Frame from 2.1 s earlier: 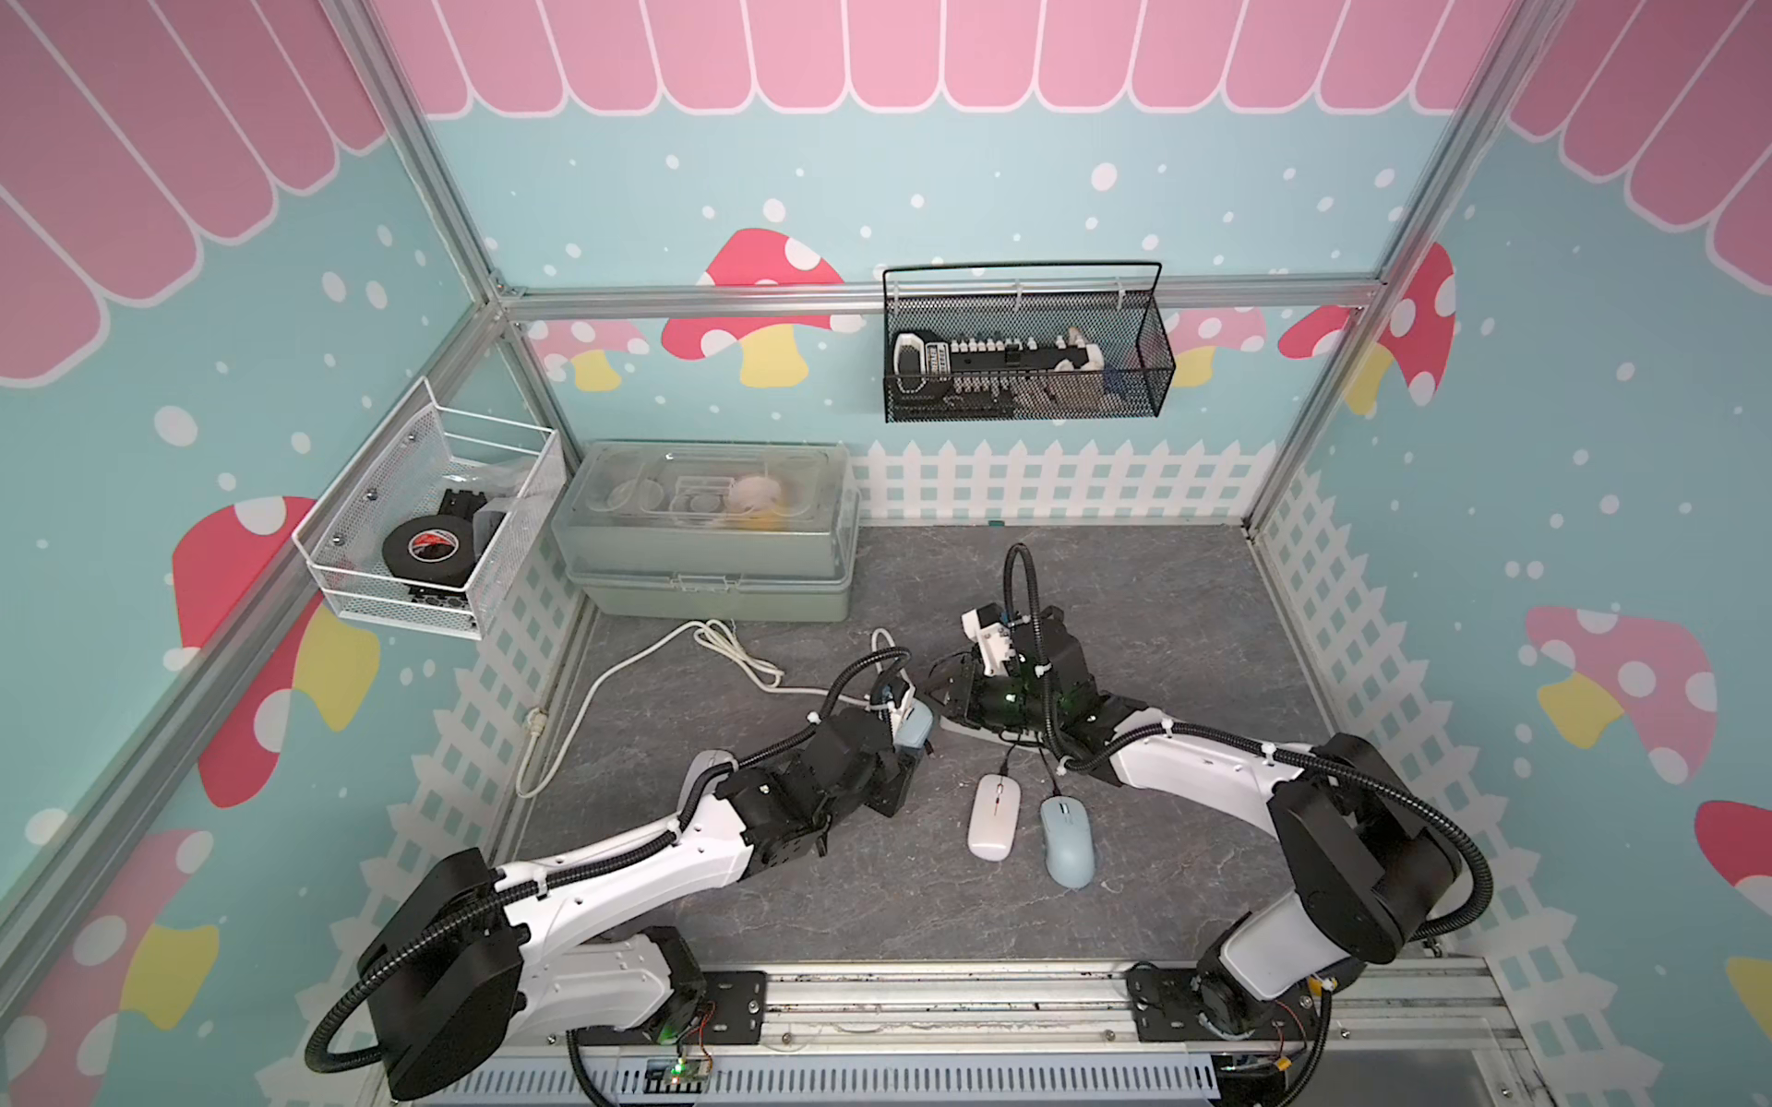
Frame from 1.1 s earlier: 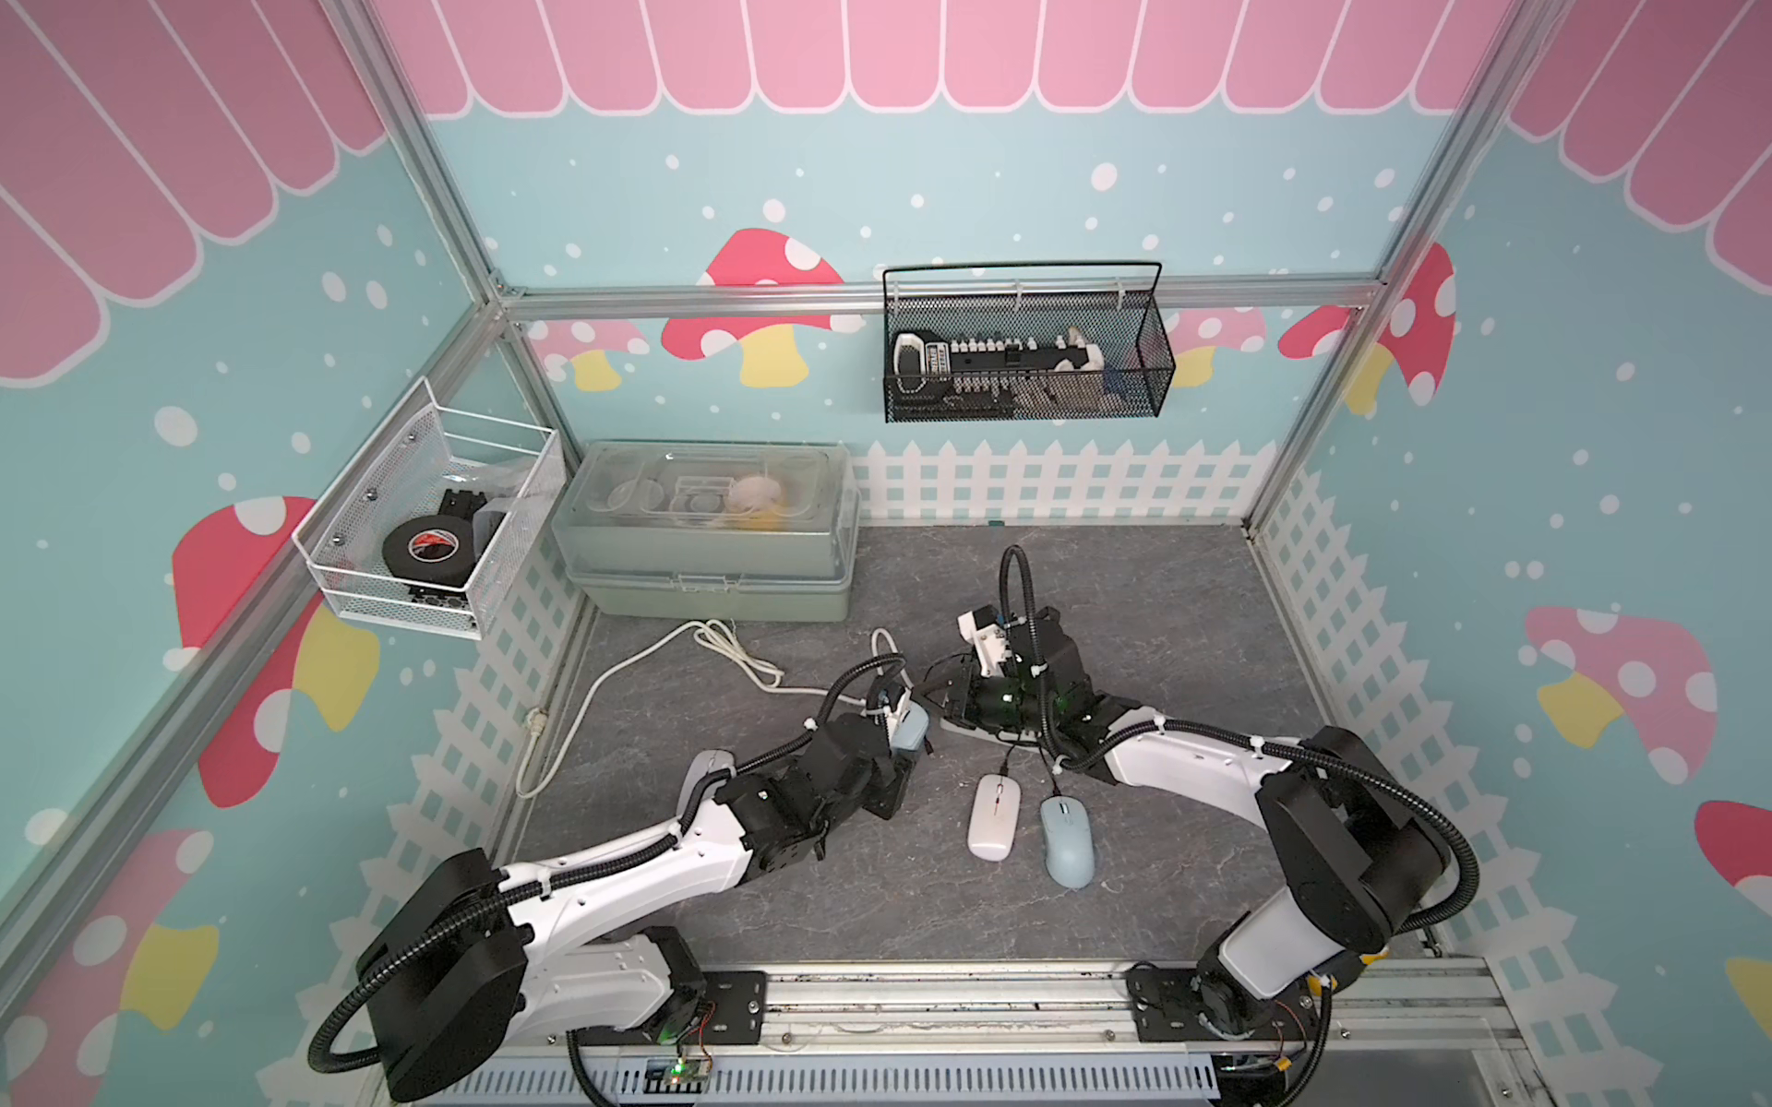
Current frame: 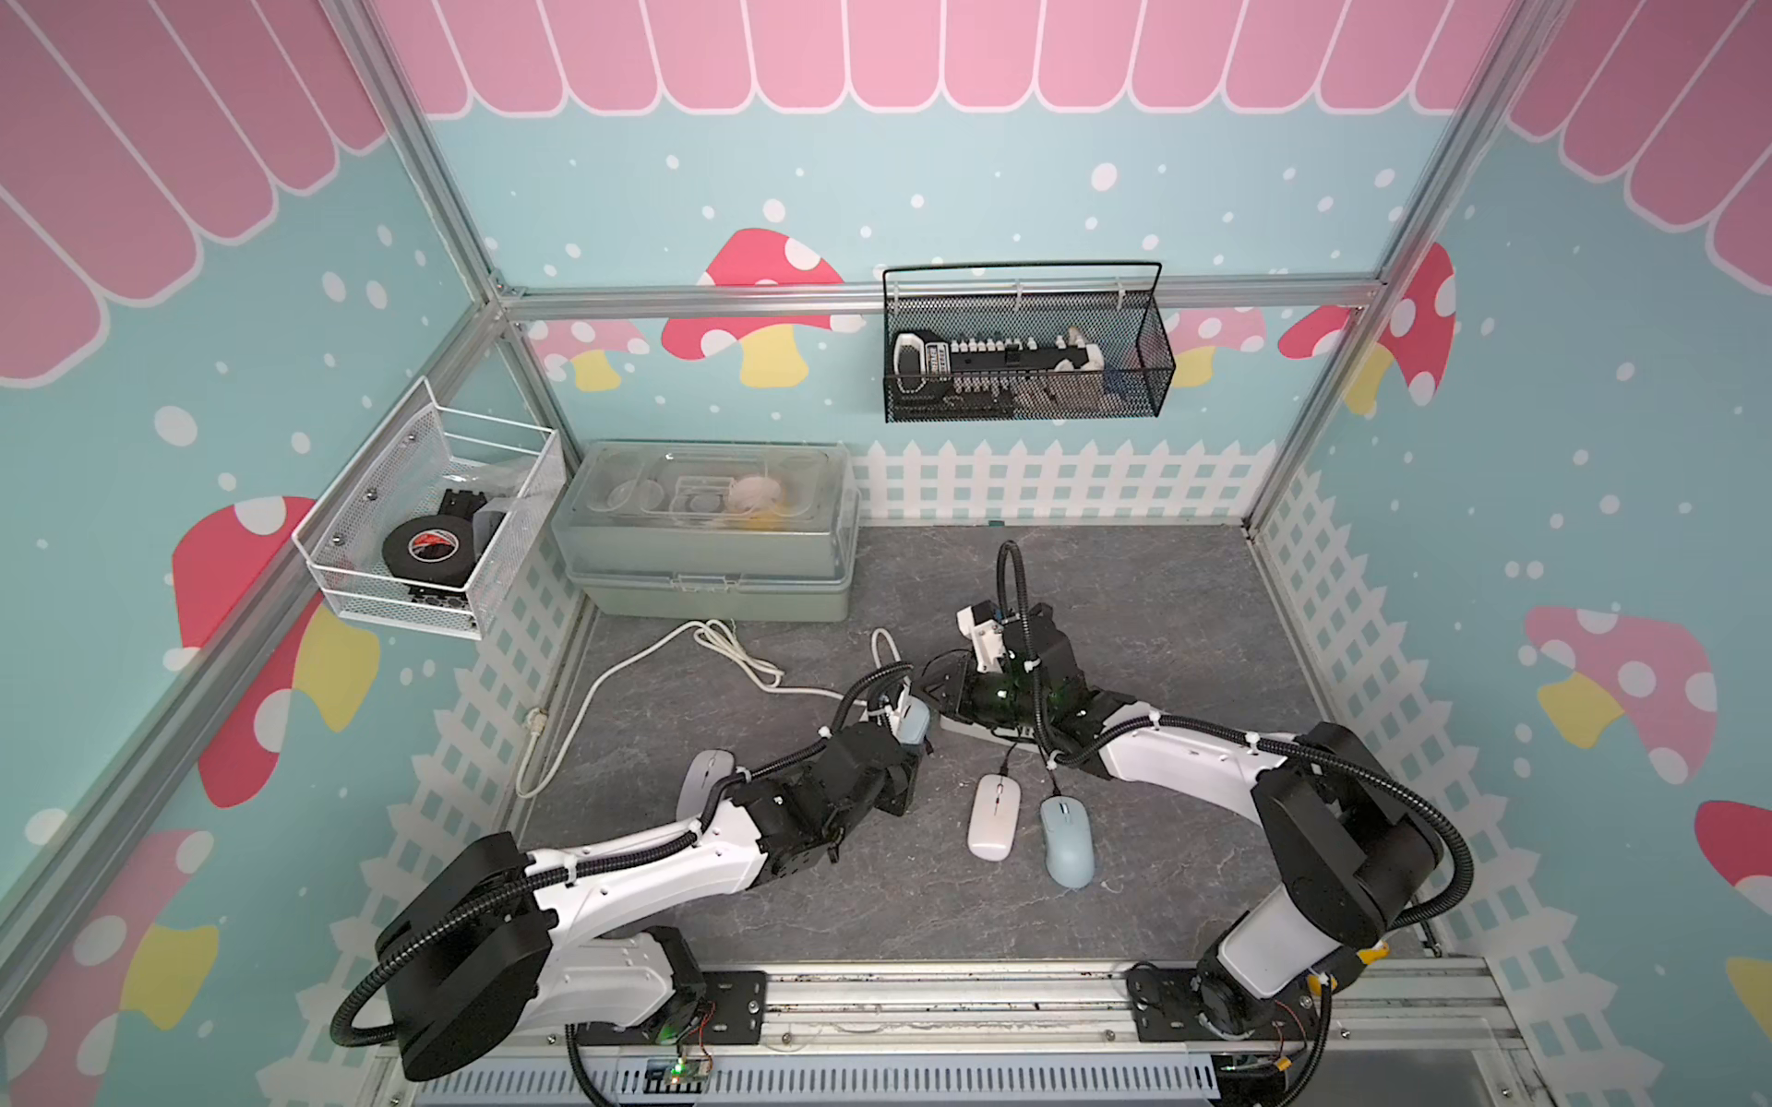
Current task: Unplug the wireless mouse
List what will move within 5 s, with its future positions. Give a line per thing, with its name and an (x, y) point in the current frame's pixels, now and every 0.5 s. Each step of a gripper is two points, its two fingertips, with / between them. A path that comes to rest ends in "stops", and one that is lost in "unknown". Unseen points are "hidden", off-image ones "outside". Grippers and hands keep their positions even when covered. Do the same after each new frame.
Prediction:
light blue wireless mouse: (911, 725) (908, 733) (911, 733) (914, 733) (915, 730) (916, 727) (913, 734) (904, 757) (894, 780) hidden (817, 800)
robot's left gripper: (886, 738)/(921, 751) (883, 744)/(917, 761) (886, 743)/(920, 760) (890, 741)/(924, 759) (891, 744)/(925, 762) (890, 744)/(925, 762) (894, 740)/(929, 752) (877, 798)/(910, 816) (864, 789)/(898, 806) (802, 762)/(839, 764) (776, 792)/(812, 789)
robot's right gripper: (913, 685)/(915, 685) (914, 692)/(915, 693) (919, 691)/(921, 692) (923, 688)/(925, 689) (925, 692)/(926, 692) (925, 691)/(925, 692) (925, 682)/(926, 682) (950, 634)/(951, 635) (946, 624)/(947, 625) (923, 640)/(924, 641) (910, 655)/(912, 656)

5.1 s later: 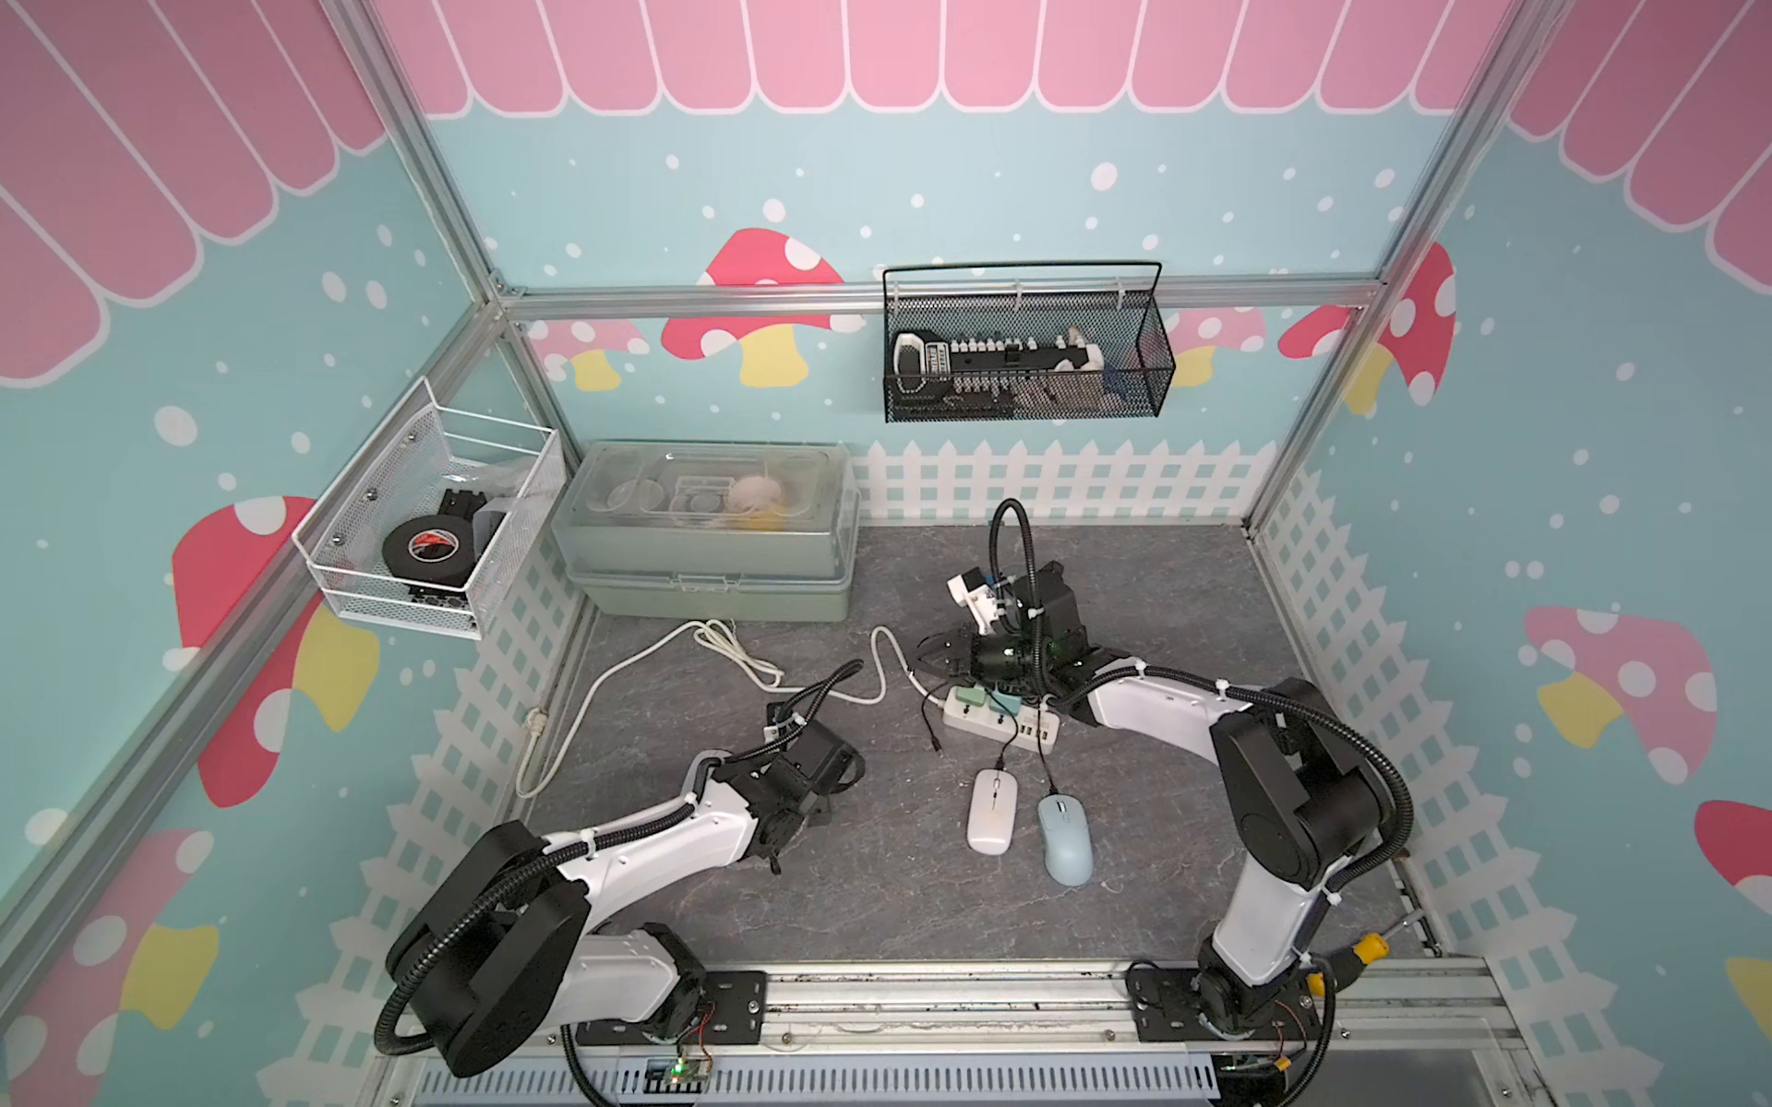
robot's left gripper: (773, 792)/(809, 788) (761, 800)/(797, 793) (758, 801)/(797, 792) (755, 799)/(803, 787) (751, 799)/(803, 785) (766, 784)/(817, 770) (807, 772)/(854, 766) (853, 768)/(887, 769) (856, 801)/(886, 802) (831, 805)/(862, 803) (806, 806)/(837, 800)
robot's right gripper: (909, 658)/(910, 658) (901, 669)/(902, 670) (900, 677)/(903, 678) (898, 695)/(923, 700) (906, 697)/(937, 700) (907, 703)/(942, 703) (924, 690)/(962, 687) stops

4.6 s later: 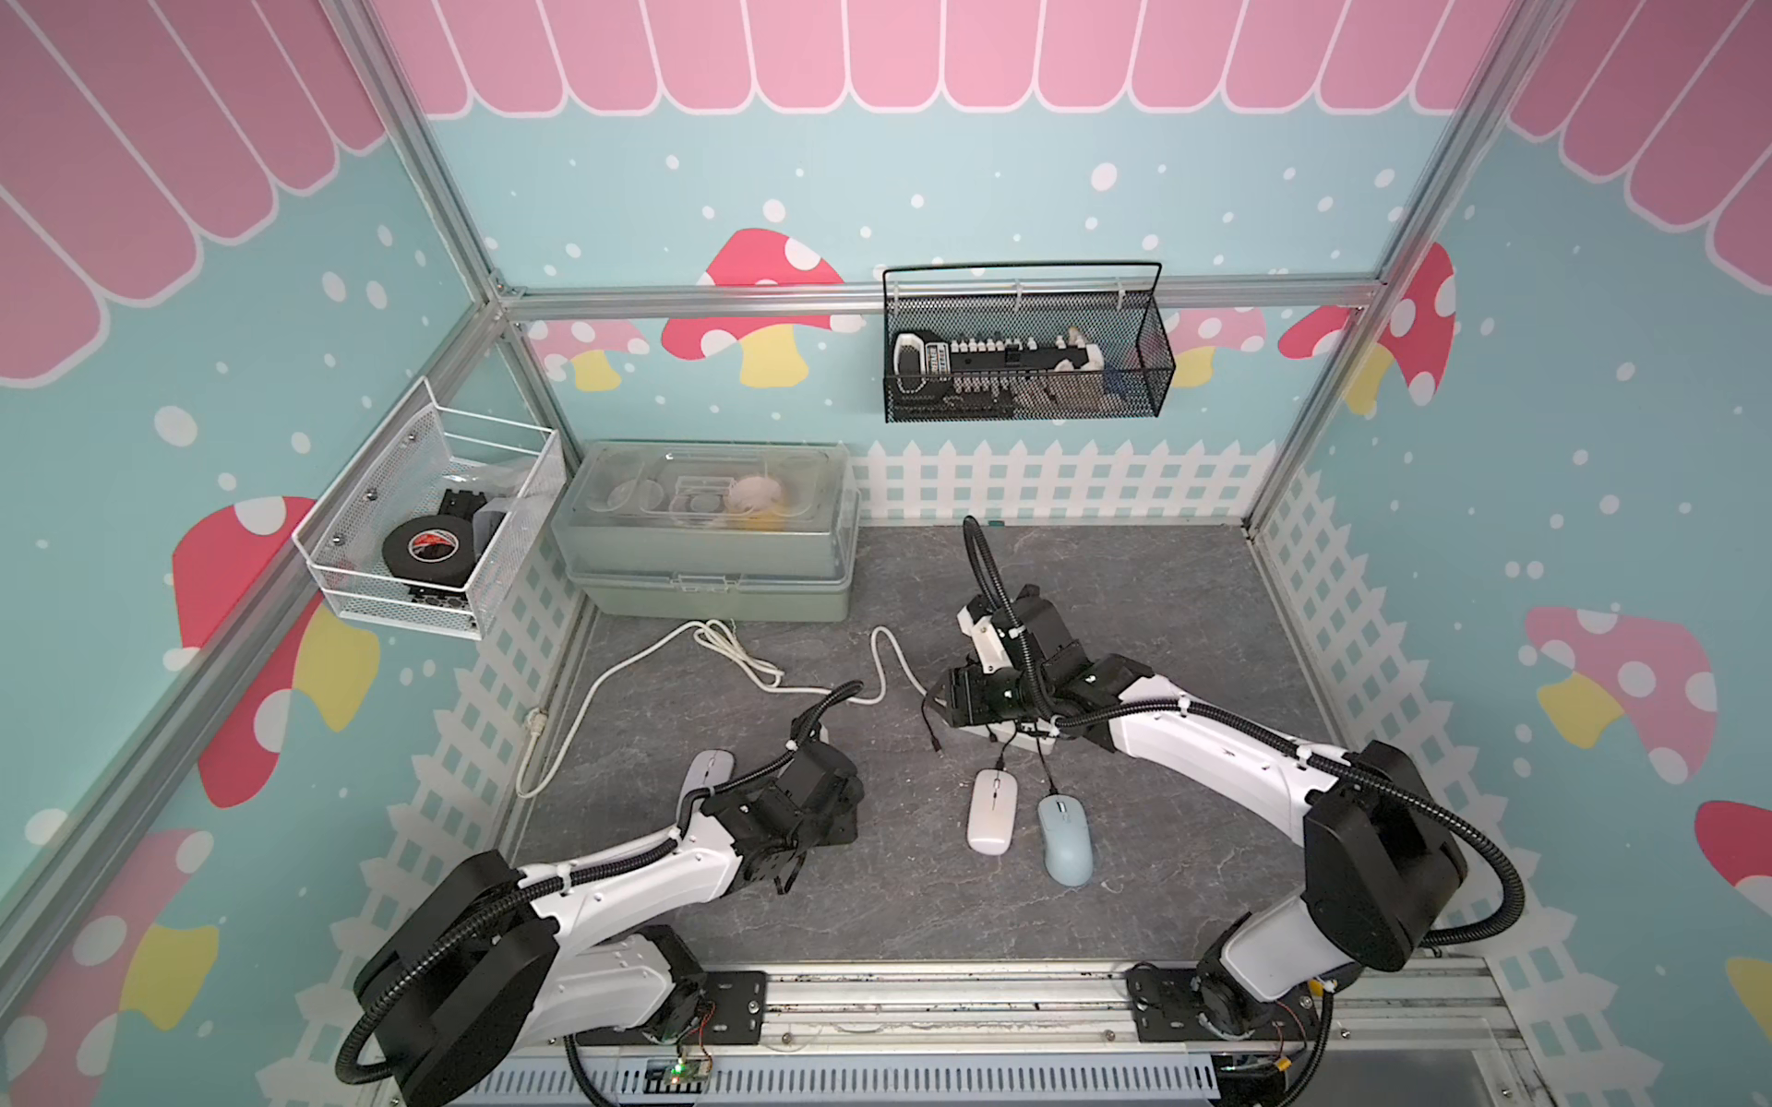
robot's left gripper: (823, 806)/(854, 803) (804, 806)/(835, 800) (812, 790)/(851, 786) (902, 762)/(948, 774) (973, 775)/(1017, 798) (970, 793)/(1016, 817) (968, 798)/(1020, 824) (970, 804)/(1016, 827) (949, 806)/(987, 825) (909, 795)/(955, 819) (913, 807)/(954, 829)
robot's right gripper: (929, 698)/(968, 693) (929, 699)/(968, 694) (934, 695)/(974, 689) (971, 661)/(1028, 652) (1052, 652)/(1116, 660) (1051, 659)/(1114, 667) (1051, 664)/(1114, 673) (1054, 667)/(1117, 676) (1052, 669)/(1114, 677) (1041, 670)/(1100, 680) (1037, 660)/(1096, 670)

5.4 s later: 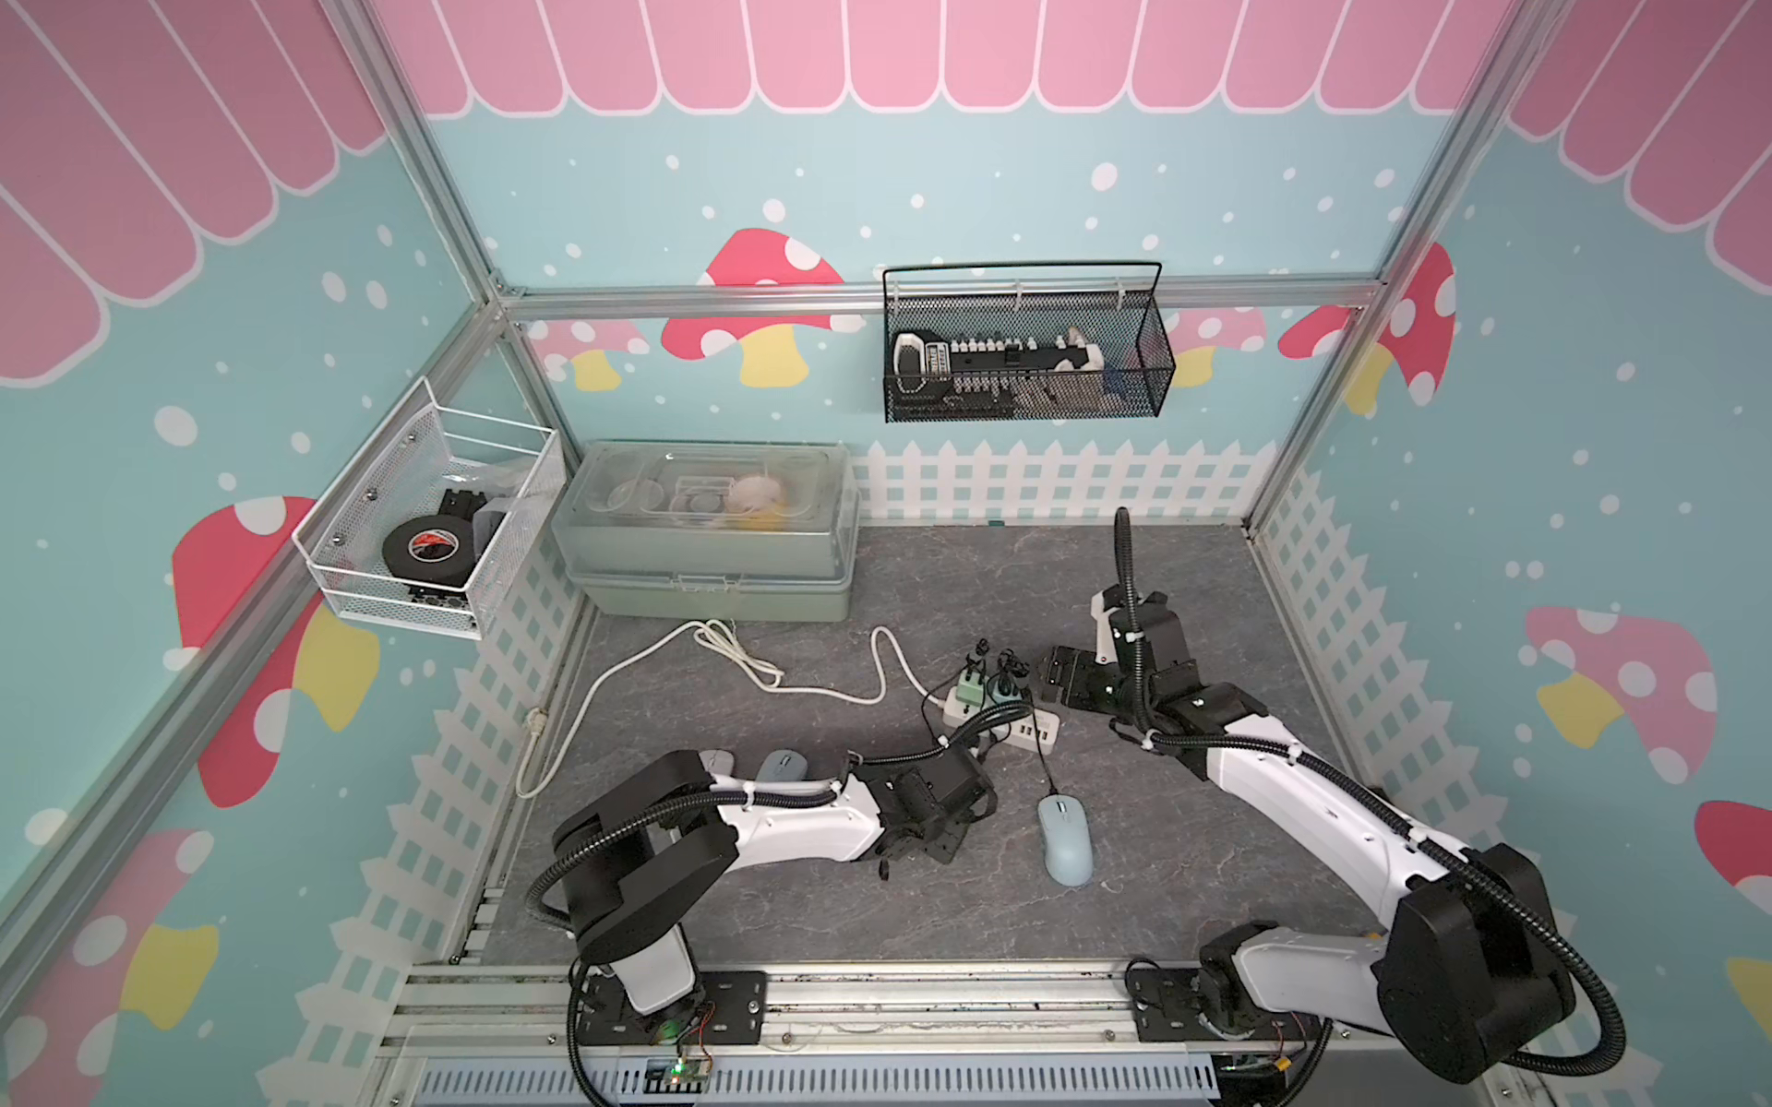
white wireless mouse: hidden hidden (919, 747) (922, 743) (924, 740) (927, 739) (924, 741) (920, 743) (916, 744) (903, 742) (886, 733)
robot's left gripper: (926, 807)/(957, 826) (901, 808)/(932, 827) (884, 772)/(917, 788) (887, 769)/(921, 785) (888, 764)/(922, 779) (892, 765)/(925, 780) (893, 766)/(927, 780) (891, 767)/(925, 780) (887, 767)/(921, 782) (874, 764)/(910, 780) (859, 754)/(898, 769)
robot's right gripper: (1033, 664)/(1091, 675) (1026, 663)/(1081, 673) (998, 665)/(1022, 673) (955, 690)/(970, 696) (944, 707)/(961, 714) (938, 708)/(951, 713) (936, 701)/(943, 704) (933, 695)/(935, 695) (932, 694)/(933, 695) (925, 695)/(926, 696) (920, 685)/(931, 691)

